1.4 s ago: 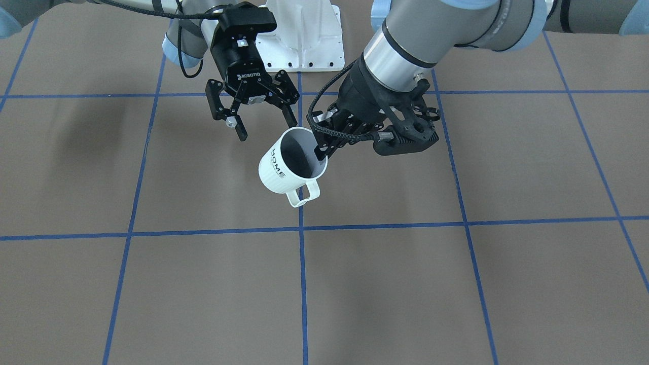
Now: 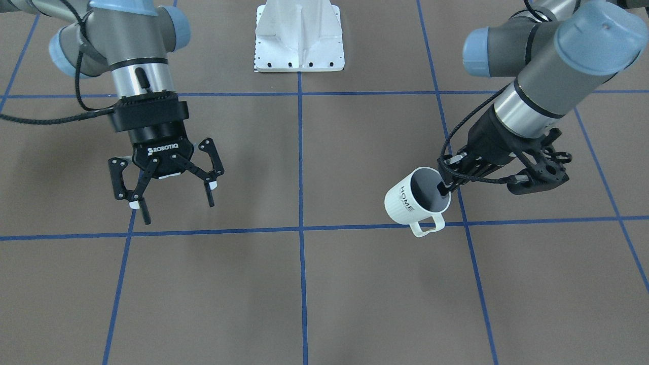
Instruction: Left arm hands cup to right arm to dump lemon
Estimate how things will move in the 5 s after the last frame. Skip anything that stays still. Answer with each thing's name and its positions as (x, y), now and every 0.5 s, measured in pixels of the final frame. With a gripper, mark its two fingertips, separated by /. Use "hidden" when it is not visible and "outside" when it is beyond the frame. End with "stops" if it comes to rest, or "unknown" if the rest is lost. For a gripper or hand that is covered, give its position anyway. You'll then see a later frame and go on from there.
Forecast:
white mug: (418, 200) (473, 188) (517, 179) (529, 180) stops
robot's left gripper: (441, 191)/(439, 191) (503, 179)/(501, 179) (541, 173)/(539, 173) (552, 174)/(550, 174) (556, 175)/(547, 175) (606, 172)/(567, 168) outside outside outside outside outside
robot's right gripper: (209, 208)/(150, 223) (155, 220)/(95, 234) (102, 215)/(41, 227) (45, 206)/outside (24, 206)/outside outside outside outside outside outside outside

